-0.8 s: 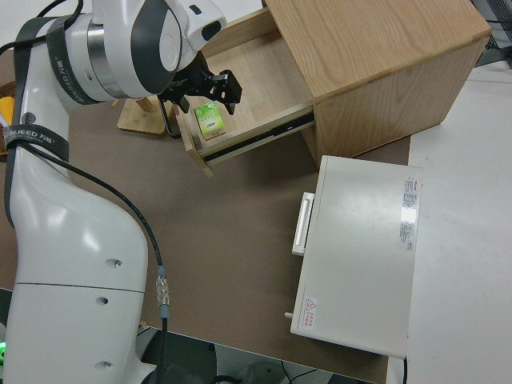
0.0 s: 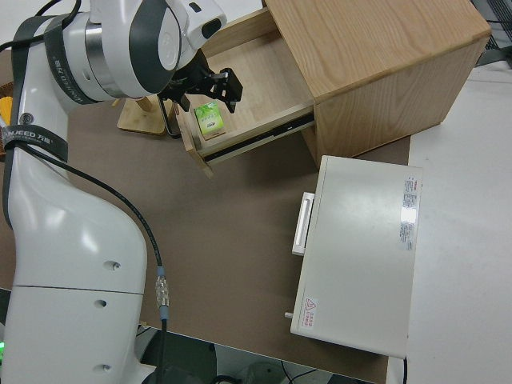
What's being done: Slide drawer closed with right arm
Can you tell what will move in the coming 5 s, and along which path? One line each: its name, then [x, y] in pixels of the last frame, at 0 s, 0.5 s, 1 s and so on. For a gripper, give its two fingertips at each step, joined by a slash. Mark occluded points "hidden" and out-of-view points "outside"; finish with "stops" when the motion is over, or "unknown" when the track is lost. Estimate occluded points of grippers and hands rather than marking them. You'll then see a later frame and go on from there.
black robot gripper: [232, 112]/[186, 110] [229, 115]/[192, 113] [226, 117]/[197, 115] [218, 119]/[208, 118] [183, 115]/[178, 113] [142, 109]/[138, 107] [119, 111]/[115, 109] [124, 124]/[120, 124] [128, 137]/[125, 138] [144, 138]/[140, 140] [166, 131]/[162, 132]

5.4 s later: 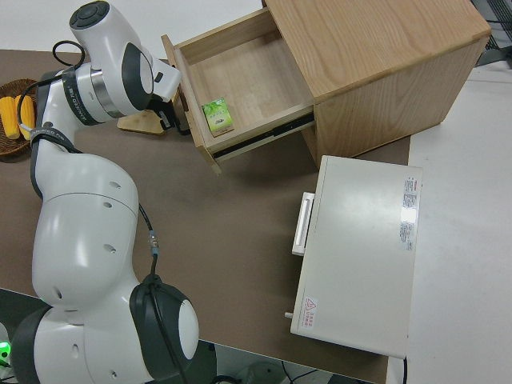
wooden drawer with black handle: [242, 90] [269, 78] [296, 67] [320, 57] [335, 51] stops
small green box: [218, 117] [246, 105] [274, 94] [297, 85] hidden hidden hidden hidden hidden hidden hidden
black robot gripper: [178, 125]/[174, 126] [208, 118]/[204, 120] [237, 111]/[233, 113] [264, 104]/[260, 106] [282, 100]/[278, 102] [283, 99]/[279, 101] [272, 101]/[268, 103] [234, 112]/[230, 113] [213, 119]/[204, 117] [219, 120]/[195, 113] [224, 121]/[186, 110]

